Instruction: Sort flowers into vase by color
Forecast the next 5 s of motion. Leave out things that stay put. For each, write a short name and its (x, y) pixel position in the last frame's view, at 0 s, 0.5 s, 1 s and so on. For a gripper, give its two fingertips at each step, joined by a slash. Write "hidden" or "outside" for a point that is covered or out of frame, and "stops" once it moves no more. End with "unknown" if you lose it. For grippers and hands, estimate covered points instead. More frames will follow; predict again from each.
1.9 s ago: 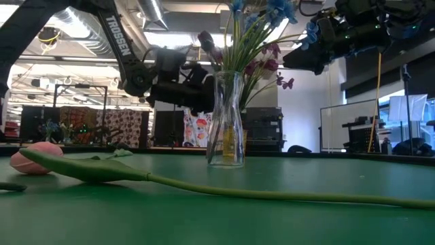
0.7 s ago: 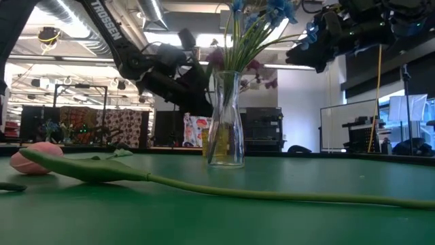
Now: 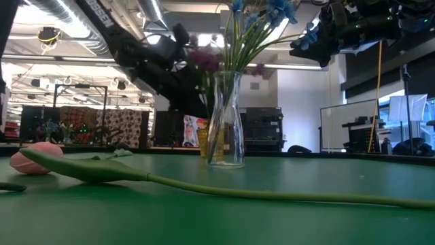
magenta flower bunch: (218, 82) (228, 84) stops
dark purple tulip: (116, 154) (116, 154) (116, 154) (116, 154) (116, 154) (116, 154) (116, 154) (122, 153) (148, 95) (170, 49) (177, 50)
robot's left gripper: (207, 116)/(210, 114) (201, 105)/(205, 103) (163, 100)/(171, 97) (119, 118)/(132, 116) (106, 145)/(121, 145) (108, 156)/(123, 157) (110, 158)/(119, 159) (114, 158)/(115, 158) (131, 114)/(131, 114) (174, 47)/(174, 47) (177, 45)/(177, 45)

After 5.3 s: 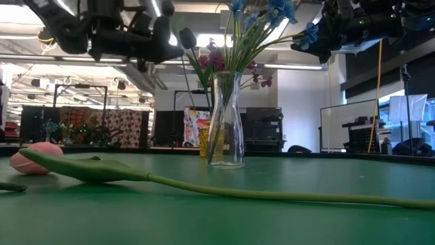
dark purple tulip: (181, 50) (190, 56) (197, 65) (202, 69) (201, 74) (197, 84) (193, 86) stops
robot's left gripper: (183, 52)/(183, 52) (191, 57)/(191, 57) (201, 64)/(201, 64) (201, 73)/(201, 72) (204, 73)/(207, 71) (199, 83)/(205, 81) (183, 72)/(189, 69) (162, 75)/(166, 70) (149, 56)/(150, 46) (151, 53)/(144, 36) (165, 58)/(156, 42)
robot's right gripper: (292, 38)/(291, 46) (292, 39)/(291, 47) (292, 39)/(291, 47) (292, 39)/(291, 47) (292, 39)/(291, 47) (292, 38)/(291, 46) (295, 30)/(294, 38) outside outside outside outside

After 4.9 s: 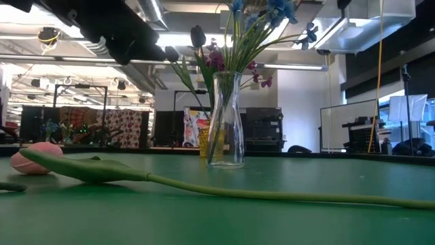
pink tulip: (167, 180) (167, 180) (167, 180) (167, 180) (167, 180) (161, 177) (150, 173) stops
pink tulip: hidden hidden hidden hidden hidden hidden hidden (391, 19) (355, 22) (346, 21) (345, 22)
robot's left gripper: (165, 56)/(157, 40) (165, 56)/(152, 36) (180, 69)/(169, 51) (185, 64)/(176, 44) (185, 65)/(177, 44) (194, 50)/(187, 24) outside outside outside (223, 0)/outside (228, 5)/outside
robot's right gripper: outside outside outside/(419, 70) outside outside outside outside (390, 30)/(384, 31) (357, 35)/(353, 35) (354, 37)/(350, 37) (357, 39)/(353, 39)

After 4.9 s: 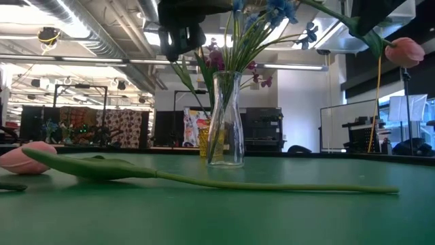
pink tulip: (347, 20) (335, 35) (328, 37) (323, 37) (319, 37) (313, 36) hidden hidden hidden hidden hidden
robot's left gripper: (228, 5)/outside (228, 3)/outside (231, 12)/outside (224, 9)/outside (218, 32)/outside (220, 27)/(221, 10) (222, 21)/(222, 20) (226, 3)/(226, 3) outside outside outside
robot's right gripper: (356, 37)/(351, 38) (358, 59)/(354, 59) (352, 58)/(347, 57) (342, 58)/(338, 57) (341, 58)/(338, 57) (341, 57)/(338, 57) (344, 43)/(334, 42) outside outside outside outside

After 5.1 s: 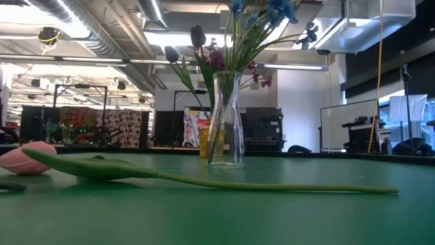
pink tulip: hidden hidden hidden (239, 8) (240, 16) (241, 25) (239, 31) (241, 35) (244, 40) (241, 42) (241, 44)
blue flower bunch: (249, 56) (249, 56) (249, 56) (249, 56) (244, 67) (235, 75) (218, 66) (228, 65) (240, 60) (231, 63) (224, 64)
robot's right gripper: outside outside outside outside outside (239, 6)/(239, 7) (240, 3)/(240, 4) (245, 2)/(244, 3) outside outside outside

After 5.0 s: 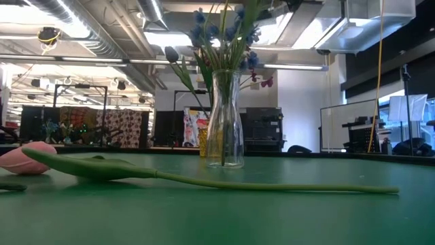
pink tulip: (150, 173) (150, 173) (150, 173) (150, 173) (150, 173) (150, 173) (146, 171) (141, 169) (177, 139) hidden hidden
robot's right gripper: outside outside outside/(280, 4) outside (324, 44)/(301, 61) (241, 130)/(236, 135) (270, 193)/(256, 190) (284, 210)/(280, 205) (291, 145)/(290, 145) (313, 44)/(313, 44) outside

